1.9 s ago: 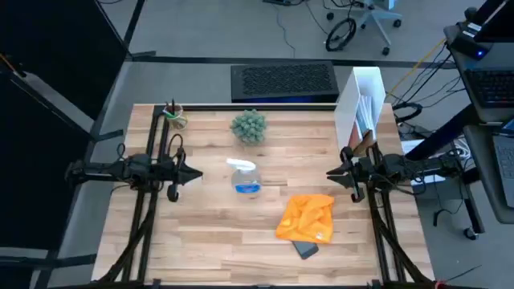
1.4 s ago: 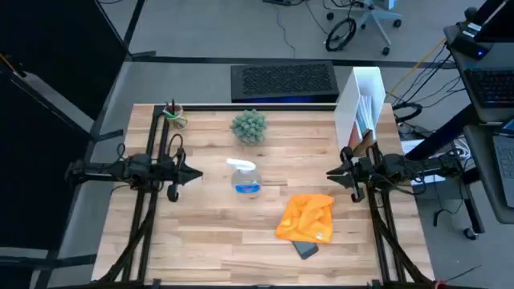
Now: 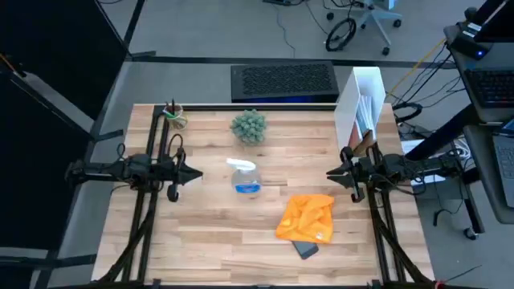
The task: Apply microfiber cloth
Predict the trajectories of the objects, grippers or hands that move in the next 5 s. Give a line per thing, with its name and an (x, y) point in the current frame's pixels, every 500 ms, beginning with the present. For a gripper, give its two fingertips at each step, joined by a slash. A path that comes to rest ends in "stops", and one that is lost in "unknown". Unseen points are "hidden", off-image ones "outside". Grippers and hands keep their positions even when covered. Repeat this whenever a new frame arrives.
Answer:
left gripper: (203, 174)/(203, 173) (203, 174)/(203, 173) (203, 174)/(203, 173) (203, 174)/(203, 173) (203, 174)/(203, 173) (203, 174)/(203, 173) (200, 168)/(200, 167) (191, 156)/(191, 154) (212, 172)/(212, 166) (233, 189)/(233, 178) (250, 200)/(249, 186)
right gripper: (326, 173)/(327, 177) (326, 173)/(327, 177) (326, 173)/(327, 177) (326, 173)/(327, 177) (326, 173)/(327, 177) (326, 173)/(327, 177) (328, 169)/(328, 174) (329, 161)/(330, 166) (327, 164)/(327, 168) (324, 166)/(324, 170) (318, 168)/(318, 172)

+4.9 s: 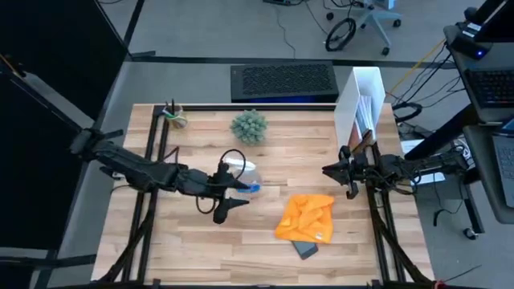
clear spray bottle: (245, 178) (245, 176) (244, 173) (244, 171) (244, 173) (245, 174) (247, 179) (248, 184) (247, 188) (247, 191) (248, 194)
left gripper: (250, 202)/(250, 188) (251, 192)/(247, 180) (251, 182)/(244, 172) (252, 173)/(242, 165) (255, 174)/(243, 166) (255, 176)/(243, 167) (257, 182)/(246, 173) (257, 190)/(250, 180) (255, 194)/(249, 184) (253, 198)/(248, 188) (253, 202)/(249, 190)
right gripper: (322, 168)/(322, 172) (301, 168)/(301, 173) (279, 169)/(279, 173) (258, 169)/(258, 174) (255, 185)/(255, 189) (263, 171)/(263, 175) (260, 168)/(261, 172) (263, 179)/(265, 183) (265, 179)/(266, 184) stops

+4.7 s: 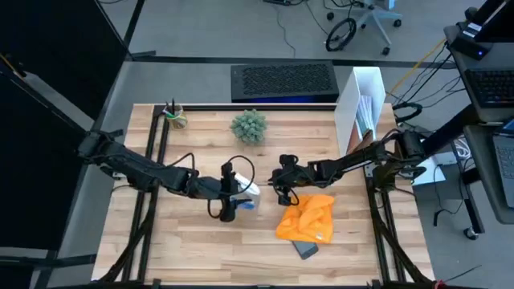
clear spray bottle: (247, 193) (248, 194) (250, 195) (252, 193) (254, 182) stops
orange microfiber cloth: (307, 218) (307, 218) (307, 218) (307, 218) (307, 218) (307, 218) (307, 218) (307, 218) (306, 217) (306, 216) (324, 193)
black smartphone: (300, 240) (300, 240) (300, 240) (300, 240) (300, 240) (300, 240) (300, 240) (300, 240) (301, 238) (302, 236) (311, 226)
left gripper: (252, 200)/(248, 189) (253, 203)/(249, 190) (248, 206)/(243, 190) (242, 204)/(237, 187) (246, 188)/(238, 177) (243, 195)/(235, 177) (249, 221)/(243, 201) (260, 235)/(255, 216) (264, 240)/(259, 220) (269, 244)/(263, 225) (271, 241)/(265, 222)
right gripper: (267, 180)/(267, 185) (267, 180)/(267, 185) (267, 179)/(267, 184) (267, 182)/(267, 187) (268, 194)/(269, 199) (282, 198)/(282, 203) (309, 213)/(309, 218) (317, 222)/(318, 229) (307, 221)/(308, 226) (298, 220)/(299, 223) (322, 187)/(323, 190)

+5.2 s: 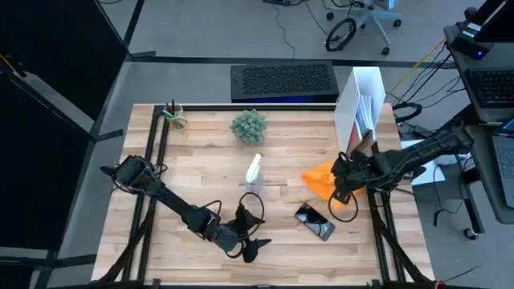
orange microfiber cloth: (332, 184) (332, 184) (332, 185) (330, 186) (328, 188) (326, 191) (326, 192) stops
black smartphone: (315, 222) (315, 222) (315, 222) (314, 222) (313, 223) (312, 225) (311, 222) (305, 202) (288, 182) (284, 182) (282, 179)
left gripper: (272, 240)/(266, 222) (289, 247)/(284, 227) (300, 242)/(294, 222) (303, 234)/(296, 215) (303, 231)/(296, 213) (304, 228)/(296, 211) (300, 232)/(294, 213) (278, 234)/(271, 211) (239, 210)/(228, 189) (243, 208)/(238, 188) (245, 204)/(245, 184)
right gripper: (332, 174)/(333, 177) (332, 194)/(330, 206) (327, 206)/(324, 222) (322, 210)/(318, 227) (318, 212)/(315, 228) (315, 214)/(312, 230) (314, 215)/(310, 225) (305, 199)/(303, 204) (288, 181)/(285, 185) (284, 180)/(282, 185) (282, 178)/(279, 182)

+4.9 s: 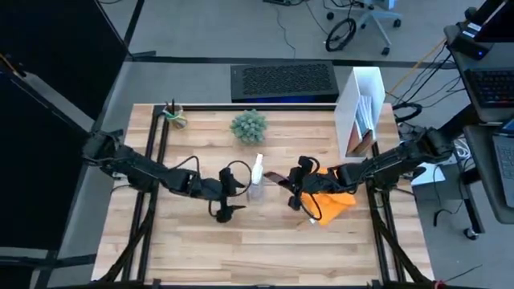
black smartphone: (281, 181) (285, 171) (287, 167) (287, 167) (287, 167) (284, 163) (272, 142) (261, 138) (263, 137) (290, 154) (297, 187)
left gripper: (246, 207)/(246, 187) (242, 191)/(240, 171) (242, 174)/(237, 153) (248, 180)/(245, 157) (255, 184)/(252, 159) (261, 184)/(259, 159) (263, 185)/(263, 162) (263, 184)/(263, 166) (262, 186)/(261, 163) (247, 187)/(246, 162) (237, 190)/(235, 167)
right gripper: (281, 180)/(279, 185) (284, 169)/(282, 174) (285, 165)/(283, 169) (285, 165)/(283, 169) (285, 165)/(283, 169) (283, 160)/(281, 165) (270, 140)/(267, 146) (259, 137)/(257, 143) (262, 135)/(259, 142) (289, 152)/(287, 157) (297, 185)/(294, 191)

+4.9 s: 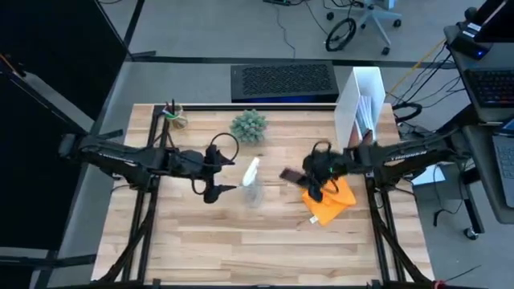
clear spray bottle: (252, 183) (252, 183) (252, 183) (258, 182) (265, 180) (270, 177) stops
orange microfiber cloth: (327, 195) (327, 195) (327, 195) (327, 195) (327, 195) (327, 195) (327, 195) (327, 195) (326, 196) (312, 205) (298, 217)
black smartphone: (299, 179) (288, 218) (290, 222) (289, 223) (289, 224) (289, 224) (289, 224) (289, 224) (289, 224) (288, 224) hidden
left gripper: (237, 187)/(235, 164) (236, 204)/(234, 181) (255, 230)/(253, 207) (270, 233)/(268, 210) (282, 233)/(281, 214) (281, 227)/(281, 217) stops
right gripper: (299, 177)/(296, 183) (288, 215)/(285, 222) (292, 218)/(289, 226) (298, 204)/(296, 214) (305, 191)/(303, 203) (312, 188)/(309, 197) (316, 191)/(314, 195) (315, 193)/(314, 197) (314, 195)/(313, 198) (305, 203)/(304, 206) (292, 214)/(291, 217)

